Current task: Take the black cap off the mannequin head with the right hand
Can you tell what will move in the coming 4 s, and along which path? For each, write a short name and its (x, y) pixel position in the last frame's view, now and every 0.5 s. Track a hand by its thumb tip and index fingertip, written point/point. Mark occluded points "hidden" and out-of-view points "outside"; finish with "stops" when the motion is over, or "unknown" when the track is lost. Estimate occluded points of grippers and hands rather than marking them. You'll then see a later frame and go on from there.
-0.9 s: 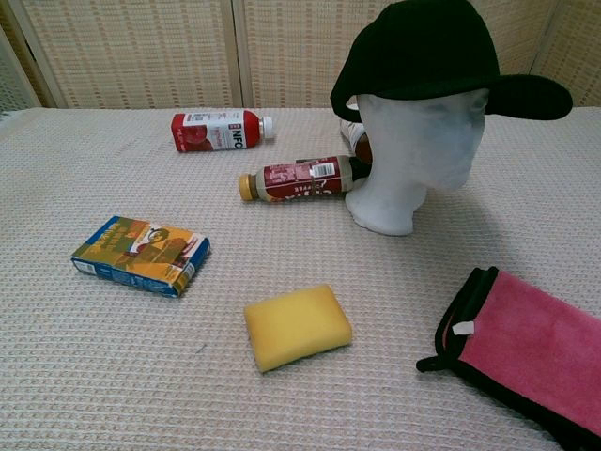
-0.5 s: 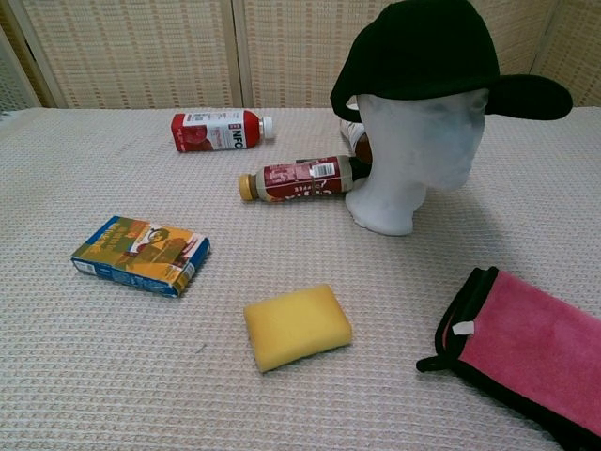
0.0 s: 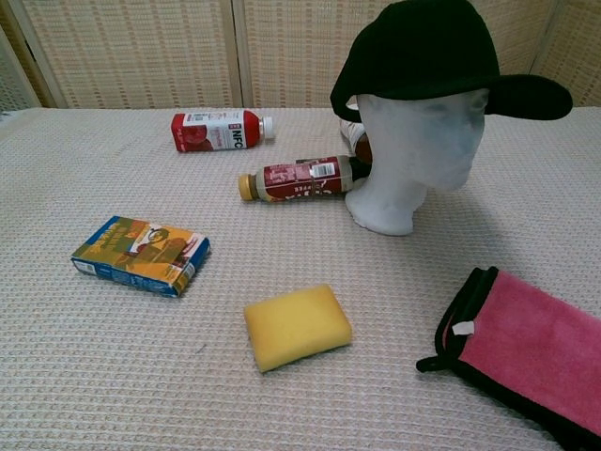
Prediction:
black baseball cap: (439, 61) (439, 61) (438, 61) (447, 59) (456, 47) (453, 21) (508, 11) (558, 80) (547, 134)
black robot hand: outside outside (535, 125)/(511, 79) (523, 99)/(512, 60) (527, 52)/(517, 22) outside outside outside (560, 104)/(582, 133)

